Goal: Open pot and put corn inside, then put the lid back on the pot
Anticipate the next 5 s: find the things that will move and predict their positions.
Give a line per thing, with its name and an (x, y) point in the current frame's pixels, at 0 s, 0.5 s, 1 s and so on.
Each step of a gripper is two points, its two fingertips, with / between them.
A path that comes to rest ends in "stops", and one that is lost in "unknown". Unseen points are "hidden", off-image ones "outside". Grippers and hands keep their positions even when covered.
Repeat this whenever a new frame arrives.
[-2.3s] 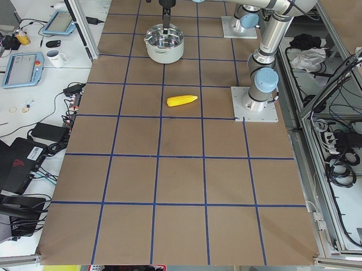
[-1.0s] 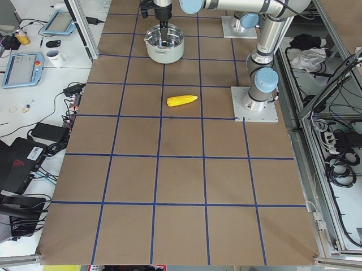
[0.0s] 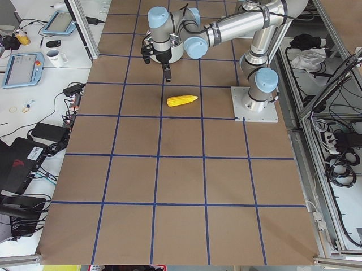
yellow corn cob: (182, 100) (182, 100) (182, 100) (182, 100) (181, 99) (179, 97) (172, 89) (164, 81) (162, 76) (161, 72) (160, 68)
glass pot lid: (165, 34) (165, 34) (165, 34) (165, 34) (164, 29) (164, 24) hidden hidden hidden hidden hidden
robot's left gripper: (171, 88)/(168, 76) (172, 98)/(168, 87) (175, 103)/(170, 93) (178, 105)/(173, 96) (178, 105)/(175, 100) (174, 101)/(172, 97) (163, 89)/(161, 85) (158, 83)/(156, 79) (158, 81)/(156, 77) (158, 80)/(156, 77) (155, 75)/(154, 72)
robot's right gripper: outside (161, 18)/(163, 10) (163, 34)/(165, 25) (163, 34)/(165, 27) (163, 33)/(164, 28) (164, 15)/(165, 11) outside outside stops

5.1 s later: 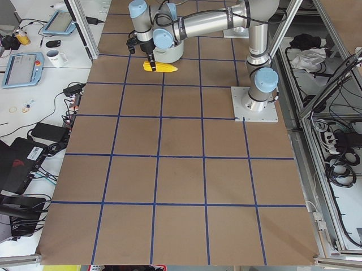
yellow corn cob: (159, 67) (164, 50) (168, 32) (166, 31) (164, 34) (164, 35) (164, 38) (164, 41) stops
robot's left gripper: (155, 72)/(154, 68) (161, 47)/(160, 44) (164, 33)/(163, 30) (161, 33)/(160, 30) (160, 37)/(159, 34) (159, 38)/(158, 35) (160, 37)/(160, 34) (160, 37)/(158, 29) (159, 34)/(157, 25) (152, 35)/(150, 25) (155, 39)/(152, 28)
robot's right gripper: outside outside outside outside outside outside outside outside outside outside (162, 20)/(163, 15)

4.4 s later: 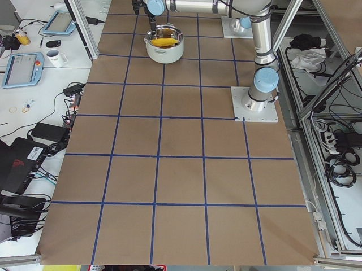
glass pot lid: hidden (163, 23) (163, 25) (164, 29) (165, 33) stops
robot's left gripper: (154, 34)/(152, 24) (152, 39)/(150, 28) (164, 40)/(162, 30) (168, 43)/(166, 32) (169, 44)/(166, 33) stops
robot's right gripper: outside (162, 12)/(163, 8) (162, 28)/(163, 24) (164, 32)/(164, 27) (164, 33)/(165, 28) (164, 34)/(164, 29) (163, 34)/(164, 29) (163, 34)/(164, 29) (163, 34)/(163, 29) (161, 30)/(162, 22) (166, 3)/outside

